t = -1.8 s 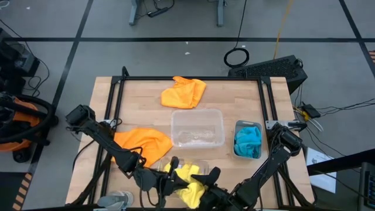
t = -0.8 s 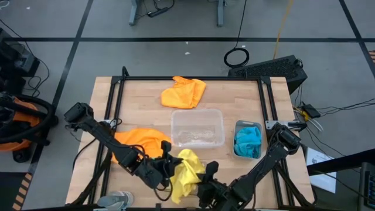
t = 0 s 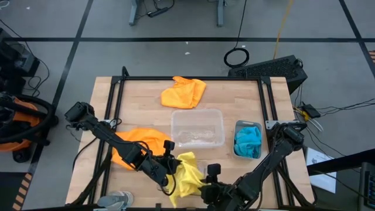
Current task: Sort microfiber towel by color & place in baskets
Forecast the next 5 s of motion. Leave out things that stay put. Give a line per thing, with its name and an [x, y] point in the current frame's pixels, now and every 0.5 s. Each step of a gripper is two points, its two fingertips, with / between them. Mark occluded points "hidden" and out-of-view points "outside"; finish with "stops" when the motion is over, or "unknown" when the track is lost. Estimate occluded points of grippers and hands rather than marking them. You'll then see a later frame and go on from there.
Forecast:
robot's left gripper: [181, 162]/[181, 162] [181, 162]/[181, 162] [183, 161]/[183, 162] [177, 170]/[176, 173] [176, 183]/[175, 185] [183, 173]/[182, 175] [178, 186]/[176, 189] [173, 187]/[172, 189] [175, 185]/[174, 187] [180, 180]/[178, 182] [177, 188]/[175, 190]
robot's right gripper: [199, 188]/[199, 181] [198, 184]/[198, 180] [193, 177]/[193, 176] [193, 181]/[193, 179] [192, 181]/[192, 178] [196, 194]/[195, 191] [193, 183]/[193, 180] [190, 169]/[190, 169] [193, 174]/[193, 174] [196, 180]/[196, 180] [189, 177]/[189, 177]

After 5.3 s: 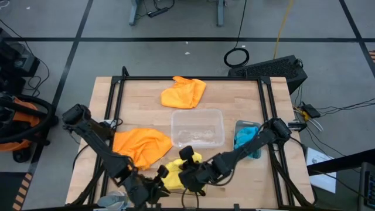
robot's right gripper: [180, 167]/[180, 167] [182, 170]/[182, 170] [179, 172]/[179, 172] [172, 168]/[172, 168] [172, 170]/[172, 170] [172, 174]/[172, 174] [184, 172]/[184, 172] [188, 172]/[188, 172] [188, 174]/[188, 174] [186, 162]/[186, 162] [187, 165]/[187, 165]

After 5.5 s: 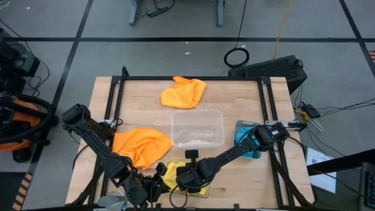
orange towel: [141, 147] [141, 147] [141, 147] [141, 147] [141, 147] [141, 147] [141, 147] [143, 148] [147, 148] [151, 151] [151, 161]
robot's left gripper: [171, 189]/[169, 191] [170, 189]/[169, 192] [162, 177]/[161, 180] [158, 144]/[157, 146] [147, 147]/[147, 149] [141, 147]/[142, 151] [136, 145]/[137, 158] [136, 147]/[137, 155] [142, 151]/[142, 151] [148, 152]/[148, 153] [148, 157]/[148, 158]
robot's right gripper: [187, 169]/[187, 169] [187, 170]/[187, 170] [190, 170]/[190, 170] [192, 172]/[192, 172] [192, 171]/[192, 171] [191, 171]/[191, 171] [191, 171]/[191, 171] [190, 170]/[190, 170] [186, 168]/[186, 168] [180, 162]/[180, 162] [163, 158]/[163, 158]

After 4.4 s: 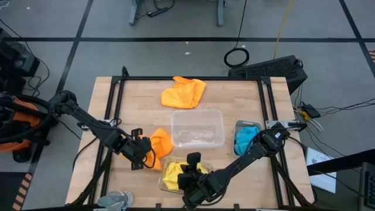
orange towel: [151, 149] [151, 159] [156, 163] [163, 165] [167, 168] [166, 168] [166, 172] [168, 176] [169, 180] [168, 185] [168, 186]
robot's left gripper: [148, 150]/[148, 151] [149, 157]/[149, 159] [151, 155]/[151, 156] [158, 166]/[158, 167] [166, 168]/[166, 169] [169, 174]/[169, 175] [166, 187]/[165, 188] [172, 182]/[171, 183] [173, 183]/[172, 184] [172, 187]/[171, 188] [174, 184]/[173, 185]
robot's right gripper: [181, 165]/[181, 165] [168, 157]/[168, 157] [158, 163]/[159, 156] [162, 176]/[166, 161] [174, 176]/[181, 163] [166, 165]/[173, 152] [168, 171]/[168, 169] [170, 169]/[172, 165] [169, 187]/[171, 175] [169, 191]/[170, 178] [169, 192]/[170, 179]

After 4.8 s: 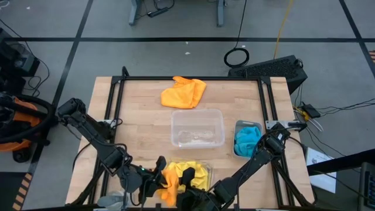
orange towel: [168, 187] [168, 184] [169, 180] [179, 158] [197, 125] [192, 130] stops
robot's left gripper: [173, 185]/[172, 186] [176, 184]/[175, 186] [172, 187]/[166, 197] [166, 178]/[163, 189] [164, 167]/[163, 178] [165, 164]/[165, 175] [166, 162]/[166, 173] [166, 162]/[165, 173] [170, 155]/[169, 165] [177, 113]/[177, 119] [178, 78]/[179, 83]
robot's right gripper: [168, 193]/[170, 180] [169, 187]/[170, 178] [170, 181]/[170, 181] [183, 158]/[183, 158] [201, 120]/[201, 120] [190, 130]/[190, 130] [185, 133]/[186, 131] [184, 137]/[186, 130] [192, 136]/[193, 128] [204, 129]/[206, 124] [206, 132]/[208, 127]

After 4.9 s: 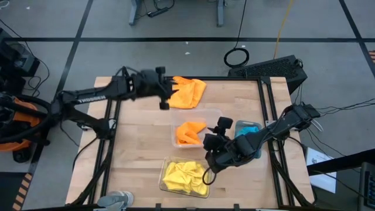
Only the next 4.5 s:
orange towel: [184, 93] [184, 93] [184, 93] [184, 93] [184, 93] [183, 91] [182, 89] [179, 91] [169, 109] [171, 119]
robot's left gripper: [178, 84]/[178, 89] [177, 74]/[178, 80] [177, 80]/[180, 89] [177, 87]/[180, 95] [176, 90]/[179, 98] [175, 93]/[176, 98] [174, 92]/[174, 92] [171, 83]/[171, 83] [171, 103]/[171, 103] [171, 121]/[171, 121]
robot's right gripper: [206, 133]/[208, 128] [205, 133]/[207, 128] [204, 134]/[207, 129] [204, 134]/[206, 129] [203, 135]/[206, 130] [203, 135]/[206, 130] [202, 136]/[204, 130] [196, 133]/[198, 128] [184, 131]/[186, 125] [183, 120]/[188, 111]

